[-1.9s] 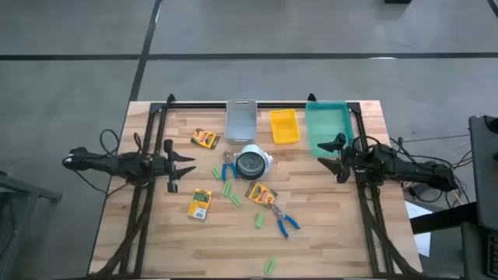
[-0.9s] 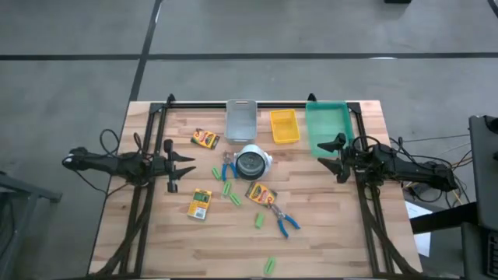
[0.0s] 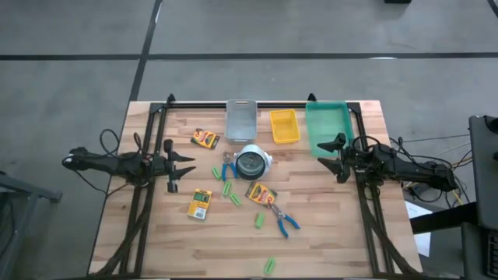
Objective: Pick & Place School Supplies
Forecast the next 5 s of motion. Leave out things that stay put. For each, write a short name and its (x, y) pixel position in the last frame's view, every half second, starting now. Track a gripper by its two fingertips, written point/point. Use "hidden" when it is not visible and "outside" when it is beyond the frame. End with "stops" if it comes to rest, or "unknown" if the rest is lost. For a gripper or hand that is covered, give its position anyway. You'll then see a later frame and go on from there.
robot's right gripper: (317, 159)/(316, 146) (317, 159)/(316, 146) (317, 159)/(316, 146) (317, 159)/(316, 146) (317, 159)/(316, 146) (317, 159)/(316, 146) (317, 158)/(317, 144) (324, 162)/(321, 145) (312, 177)/(307, 161) (304, 194)/(301, 180) (295, 198)/(300, 184)

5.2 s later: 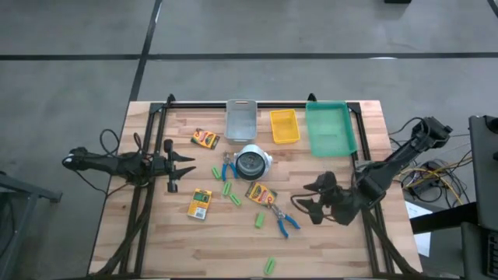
blue-handled cutting pliers: (284, 221) (284, 221) (284, 221) (284, 221) (284, 221) (284, 221) (284, 221) (285, 221) (286, 220) (287, 219) (297, 195)
robot's right gripper: (297, 200)/(304, 188) (294, 207)/(302, 195) (291, 219)/(299, 206) (291, 222)/(301, 211) (292, 224)/(301, 214) (292, 224)/(301, 214) (290, 224)/(300, 215) (294, 224)/(301, 215) (297, 221)/(299, 219) (297, 220)/(298, 219) (297, 203)/(298, 202)

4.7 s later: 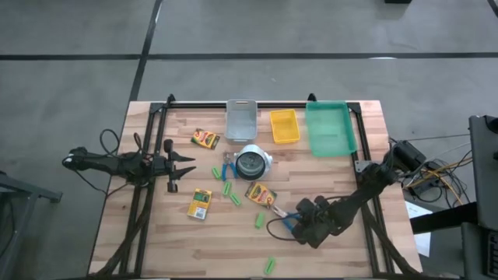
blue-handled cutting pliers: (288, 219) (303, 179) (322, 139) (332, 121) (333, 113) (326, 114) (324, 118) (323, 121) (323, 124) stops
robot's right gripper: (297, 218)/(298, 217) (304, 186)/(305, 185) (331, 142)/(332, 142) (345, 126)/(347, 126) (343, 121)/(344, 121) (330, 125)/(332, 125) (326, 127)/(328, 127) stops

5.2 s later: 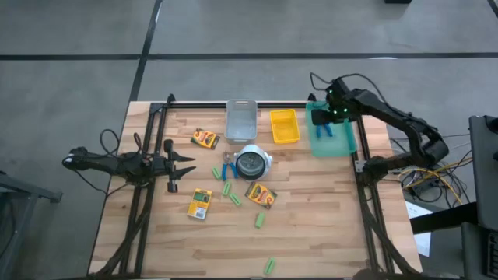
robot's right gripper: (320, 121)/(324, 121) (308, 124)/(310, 122) (295, 148)/(295, 145) (296, 166)/(295, 162) (306, 162)/(305, 158) (303, 164)/(303, 159) (297, 168)/(297, 163) (290, 172)/(290, 168) (279, 175)/(279, 170) stops

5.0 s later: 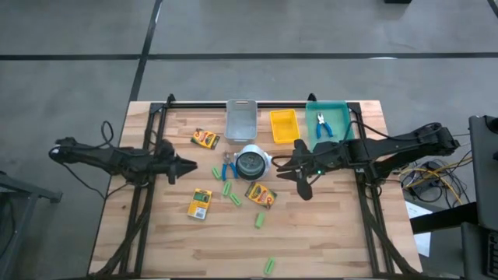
robot's left gripper: (198, 166)/(200, 169) (197, 163)/(201, 165) (208, 164)/(213, 165) (215, 165)/(220, 166) (218, 166)/(225, 167) (219, 167)/(228, 169) (220, 169)/(229, 171) (221, 169)/(227, 172) (221, 170)/(225, 172) (221, 170)/(223, 171) (220, 166)/(222, 167)

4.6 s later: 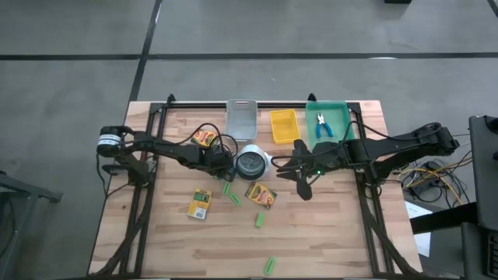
blue-handled pliers: (227, 166) (226, 162) (226, 156) (230, 143) (237, 142) (245, 147) (249, 149) stops
robot's left gripper: (221, 170)/(223, 171) (219, 165)/(221, 166) (219, 156)/(222, 157) (223, 142)/(225, 143) (234, 138)/(235, 141) (244, 141)/(244, 144) (250, 141)/(251, 145) stops
robot's right gripper: (277, 176)/(277, 172) (277, 176)/(277, 172) (277, 176)/(277, 172) (277, 176)/(277, 172) (277, 176)/(277, 172) (277, 176)/(277, 172) (277, 176)/(277, 172) (276, 175)/(275, 170) (271, 168)/(270, 164) (266, 160)/(268, 154) (262, 163)/(264, 152)

